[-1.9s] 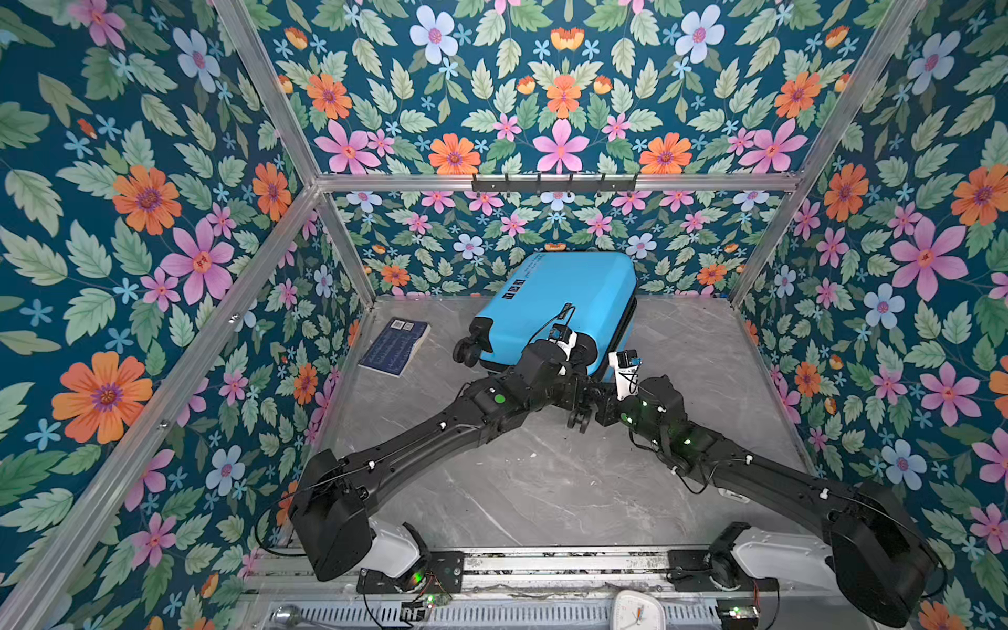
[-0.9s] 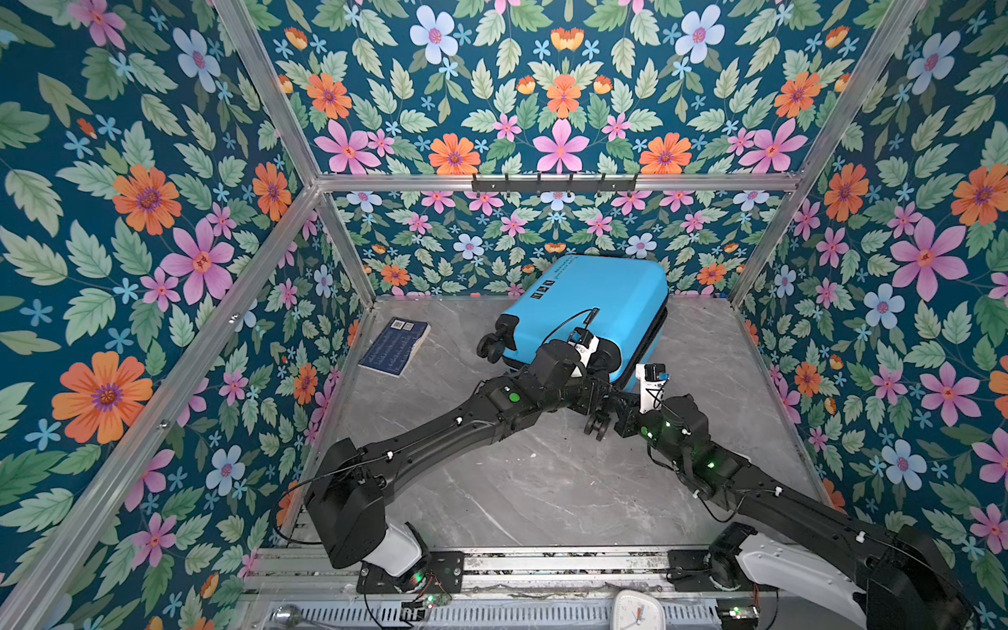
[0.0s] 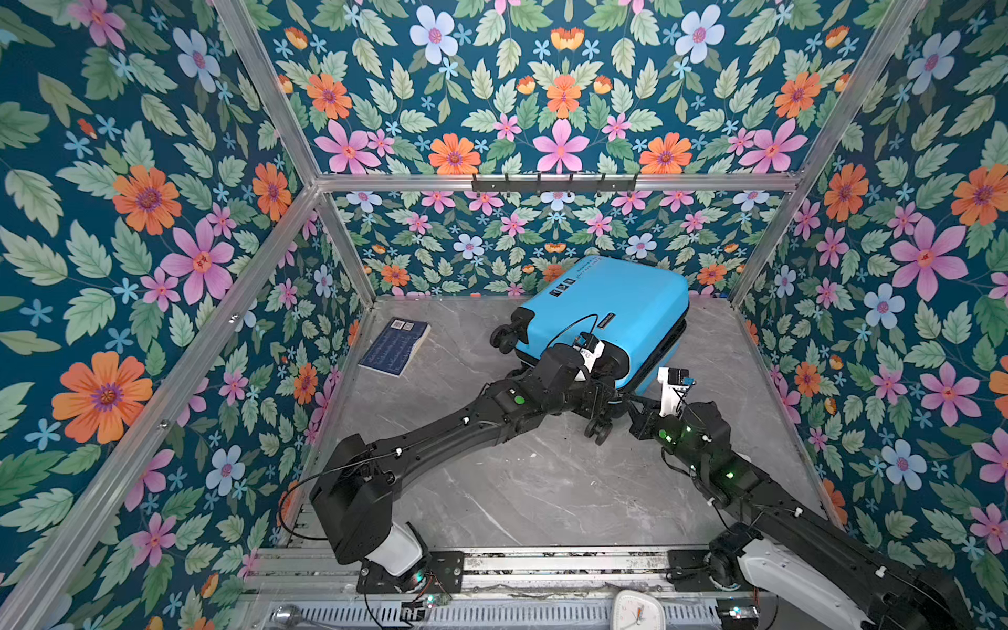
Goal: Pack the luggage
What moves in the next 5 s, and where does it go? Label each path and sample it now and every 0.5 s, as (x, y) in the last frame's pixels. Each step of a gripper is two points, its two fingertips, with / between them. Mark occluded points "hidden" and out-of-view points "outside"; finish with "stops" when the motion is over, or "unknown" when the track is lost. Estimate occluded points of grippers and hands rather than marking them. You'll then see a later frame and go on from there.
blue wheeled suitcase: (600, 328) (581, 324) (595, 324) (595, 324) (595, 324) (595, 323) (594, 326) (581, 329) (574, 328) stops
robot's left gripper: (596, 386)/(611, 392) (583, 390)/(599, 396) (585, 387)/(591, 389) (510, 358)/(545, 365) (511, 365)/(543, 373) (521, 356)/(542, 365) (516, 362)/(528, 367) (505, 369)/(518, 375) (502, 368)/(515, 374) (495, 342)/(525, 351) (603, 378)/(635, 391)
robot's right gripper: (628, 396)/(628, 396) (619, 389)/(620, 389) (637, 389)/(638, 389) (635, 389)/(636, 389) (634, 389)/(634, 389) (632, 387)/(633, 387) (637, 386)/(638, 386) (639, 383)/(640, 383) (637, 375)/(637, 375) stops

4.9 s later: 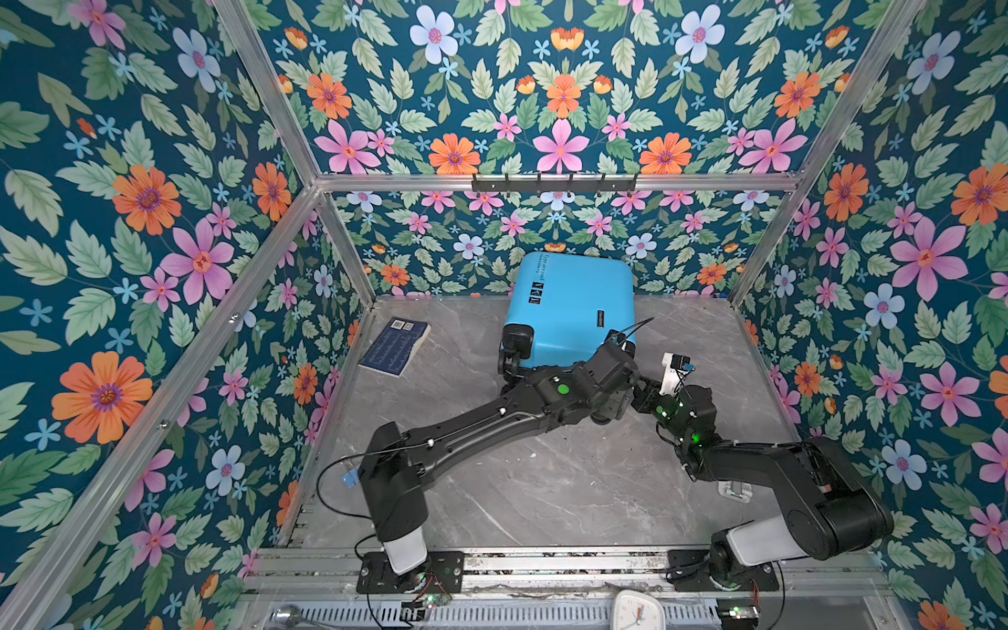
robot's left gripper: (592, 379)/(624, 393) (614, 382)/(646, 394) (610, 379)/(640, 389) (617, 379)/(628, 382) (601, 368)/(617, 374) (590, 372)/(606, 378) (589, 369)/(605, 376) stops
robot's right gripper: (631, 376)/(631, 376) (631, 375)/(631, 375) (631, 376)/(631, 376) (630, 376)/(630, 376) (632, 380)/(632, 380) (631, 372)/(636, 373) (617, 390)/(632, 389) (600, 392)/(610, 388) (591, 386)/(595, 384) stops

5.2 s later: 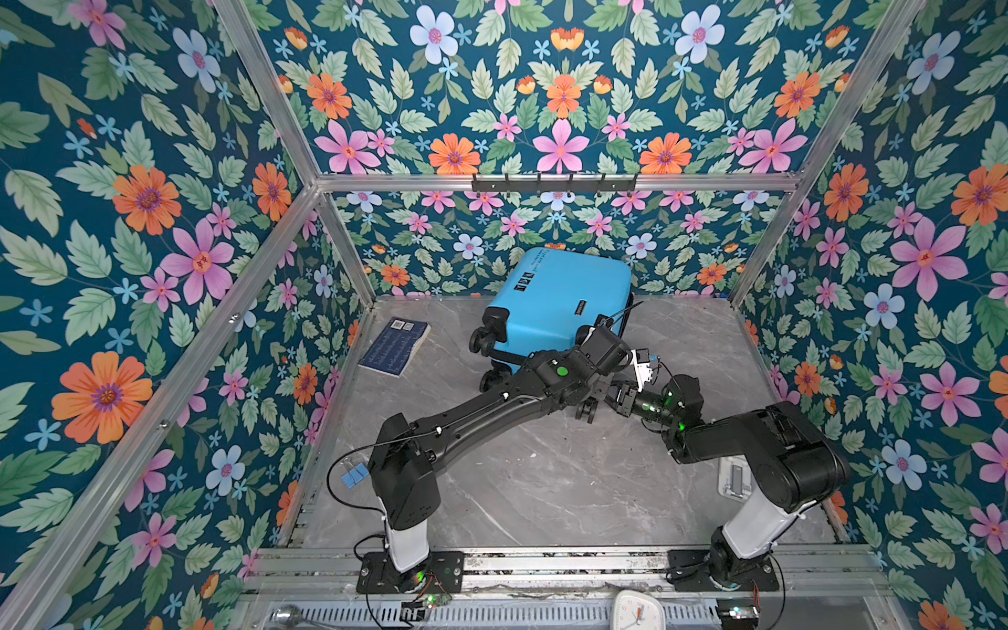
blue wheeled suitcase: (554, 323) (557, 323) (559, 324) (561, 324) (565, 324) (568, 324) (564, 327) (552, 335) (541, 337) (513, 342) (511, 340)
robot's left gripper: (586, 366)/(602, 372) (585, 366)/(601, 372) (586, 365)/(602, 372) (591, 368)/(607, 374) (594, 374)/(611, 380) (595, 377)/(612, 383) (593, 381)/(608, 386) (568, 393)/(584, 400) (546, 397)/(562, 405) (521, 404)/(537, 411) (519, 406)/(535, 412)
robot's right gripper: (592, 384)/(594, 383) (593, 381)/(593, 381) (599, 382)/(599, 382) (609, 382)/(609, 382) (612, 384)/(613, 384) (616, 383)/(617, 383) (627, 377)/(627, 377) (644, 371)/(644, 371) (589, 402)/(598, 397) (571, 407)/(578, 401) (558, 402)/(566, 393)

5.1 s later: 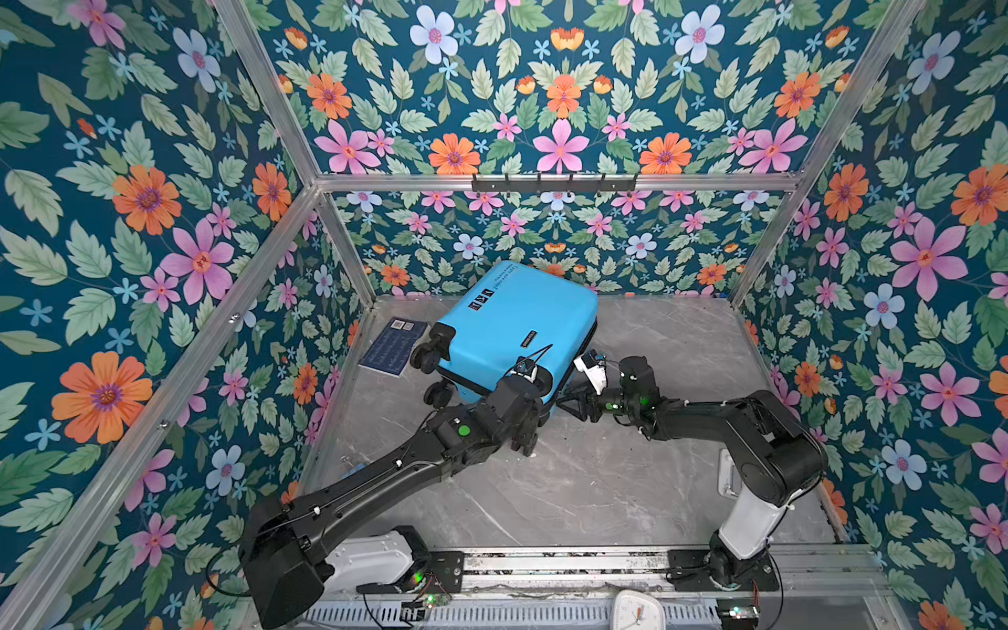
blue wheeled suitcase: (510, 340) (509, 339) (504, 340) (502, 340) (501, 340) (499, 340) (498, 340) (498, 340) (485, 342) (493, 346) (518, 350)
robot's left gripper: (519, 406)/(534, 412) (517, 406)/(533, 412) (516, 406)/(532, 412) (516, 406)/(532, 411) (515, 406)/(531, 411) (515, 406)/(531, 411) (515, 406)/(531, 411) (515, 406)/(531, 411) (514, 406)/(530, 410) (525, 410)/(541, 415) (545, 421)/(561, 428)
robot's right gripper: (556, 402)/(564, 393) (554, 400)/(558, 394) (554, 395)/(556, 392) (553, 397)/(554, 394) (550, 398)/(552, 395) (549, 399)/(550, 396) (550, 396)/(550, 395) (550, 394)/(550, 394) (547, 387)/(548, 387) (568, 366)/(568, 366) (598, 339)/(599, 339)

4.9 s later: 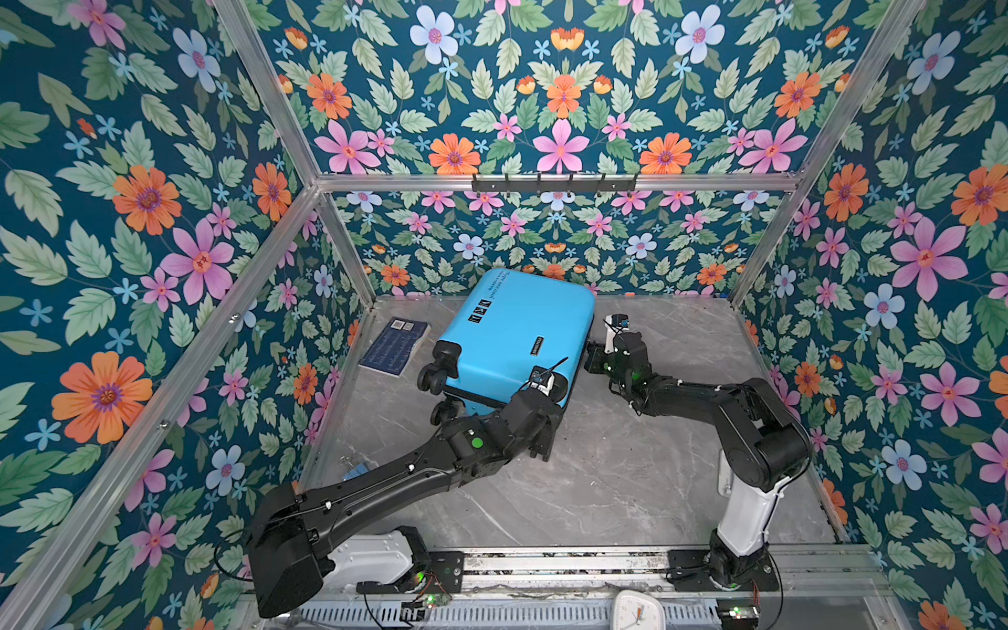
blue wheeled suitcase: (513, 350) (525, 352) (524, 359) (523, 364) (522, 365) (522, 365) (530, 357) (545, 345) (541, 348) (537, 354) (535, 353)
robot's left gripper: (542, 419)/(558, 426) (551, 426)/(566, 433) (540, 439)/(555, 447) (468, 423)/(508, 423) (445, 423)/(470, 413) (440, 412)/(465, 398) (433, 379)/(463, 371) (452, 334)/(480, 331) (448, 316)/(484, 310) (465, 387)/(498, 380) (445, 410)/(477, 395)
robot's right gripper: (590, 344)/(591, 344) (612, 326)/(613, 326) (635, 331)/(643, 336) (631, 302)/(637, 308) (600, 305)/(604, 312) (601, 319)/(604, 325) (613, 346)/(620, 350) (617, 375)/(630, 378) (619, 395)/(641, 397) (632, 350)/(643, 363) (608, 309)/(612, 319)

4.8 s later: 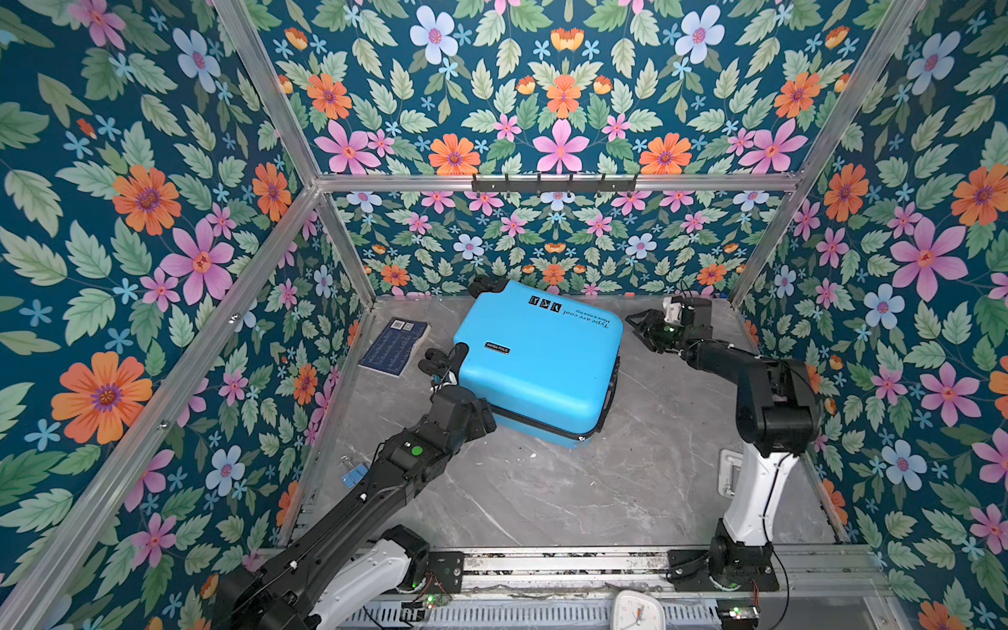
blue wheeled suitcase: (534, 358) (535, 346) (547, 346) (564, 348) stops
robot's left gripper: (457, 418)/(491, 407) (446, 387)/(476, 371) (458, 364)/(487, 352) (466, 382)/(493, 374) (489, 436)/(510, 439) (510, 431)/(524, 439) (519, 419)/(528, 426) (521, 419)/(531, 426) (524, 420)/(530, 425) stops
robot's right gripper: (628, 318)/(634, 329) (600, 314)/(600, 322) (615, 338)/(616, 344) (646, 369)/(653, 380) (651, 398)/(664, 408) (649, 408)/(663, 417) (647, 412)/(660, 421) (645, 410)/(657, 420) (643, 414)/(654, 423) (618, 423)/(630, 432) (606, 418)/(614, 429)

